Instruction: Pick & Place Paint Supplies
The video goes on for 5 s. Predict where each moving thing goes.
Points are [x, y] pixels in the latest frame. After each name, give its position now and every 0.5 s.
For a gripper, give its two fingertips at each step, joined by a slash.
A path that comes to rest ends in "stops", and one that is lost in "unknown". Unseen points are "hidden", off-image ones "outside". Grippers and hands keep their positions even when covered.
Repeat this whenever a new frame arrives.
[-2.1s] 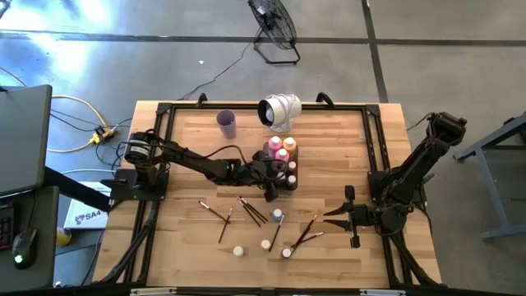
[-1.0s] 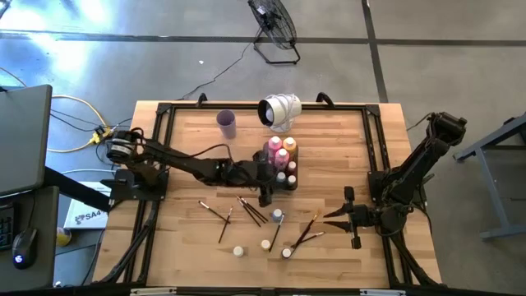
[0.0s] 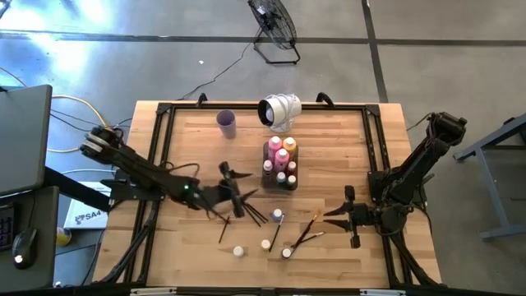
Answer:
robot's left gripper: [253, 174]/[258, 188] [244, 185]/[244, 201] [237, 211]/[231, 225] [231, 223]/[222, 235] [233, 219]/[225, 232] [235, 214]/[228, 227] [235, 214]/[229, 227] [235, 214]/[229, 227] [233, 219]/[225, 232] [230, 226]/[219, 238] [233, 232]/[223, 243]

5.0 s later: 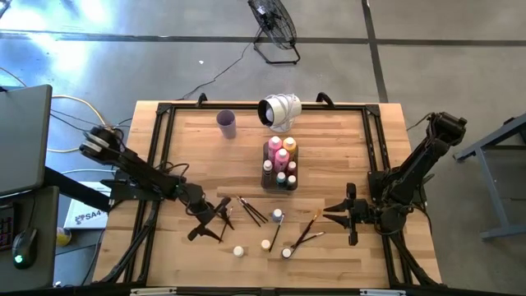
robot's left gripper: [233, 232]/[223, 243] [241, 239]/[230, 249] [239, 240]/[228, 250] [240, 241]/[229, 251] [245, 247]/[233, 257] [245, 251]/[233, 260] [245, 251]/[233, 260] [245, 251]/[233, 260] [243, 253]/[236, 258] stops

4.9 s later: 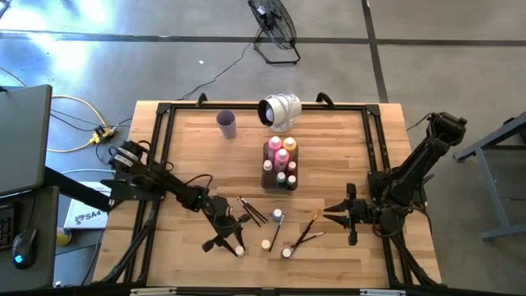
small gray paint bottle with white cap: [240, 251] [245, 238] [249, 198] [259, 170] [266, 168] [269, 170] stops
robot's left gripper: [243, 252]/[237, 257] [249, 237]/[244, 243] [253, 195]/[250, 202] [263, 160]/[264, 166] [268, 162]/[270, 169] [271, 164]/[274, 170] [270, 163]/[273, 168] [271, 167]/[274, 173] [270, 167]/[273, 172] [271, 167]/[274, 173] [276, 168]/[279, 174]

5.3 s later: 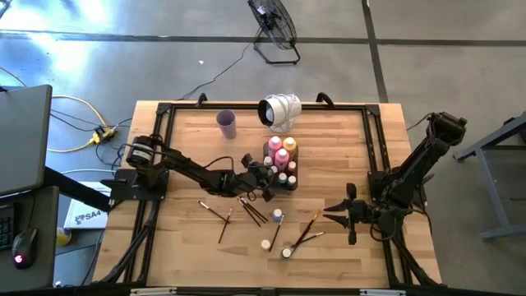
robot's left gripper: [274, 167]/[277, 172] [274, 167]/[278, 173] [274, 167]/[278, 174] [273, 166]/[279, 175] [272, 164]/[280, 177] [272, 166]/[280, 179] [267, 168]/[275, 182] [261, 171]/[268, 186] [247, 173]/[252, 187] [247, 204]/[242, 220] [247, 203]/[242, 219]

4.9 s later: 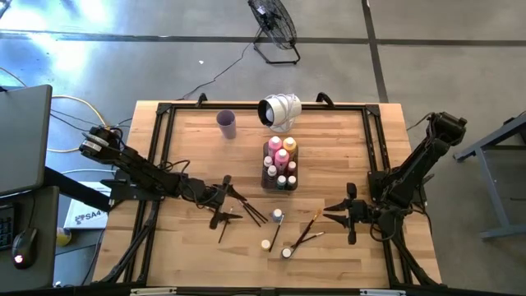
robot's left gripper: [247, 203]/[242, 219] [247, 202]/[242, 218] [247, 203]/[242, 219] [244, 216]/[235, 231] [243, 218]/[234, 233] [259, 230]/[249, 244] [270, 236]/[260, 250] [270, 239]/[259, 253] [271, 240]/[260, 253] [271, 241]/[261, 254] [275, 244]/[264, 257]

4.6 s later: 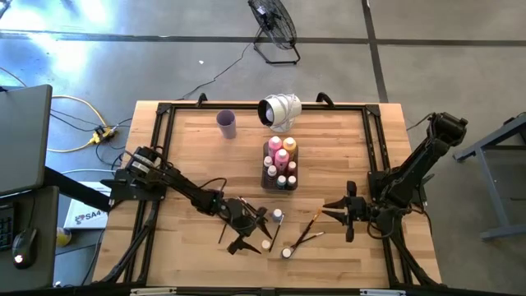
small yellow paint bottle with white cap: [265, 245] [265, 245] [267, 243] [268, 242] [268, 239] [262, 230] [257, 211] [258, 194] [259, 178] [263, 177] [268, 180]
robot's left gripper: [271, 241]/[261, 255] [275, 244]/[265, 257] [274, 245]/[266, 256] [274, 245]/[269, 252] [275, 241]/[272, 247] [267, 229]/[264, 236] [255, 201]/[254, 208] [251, 173]/[251, 179] [261, 166]/[262, 172] [275, 171]/[276, 177] [275, 175]/[277, 181]

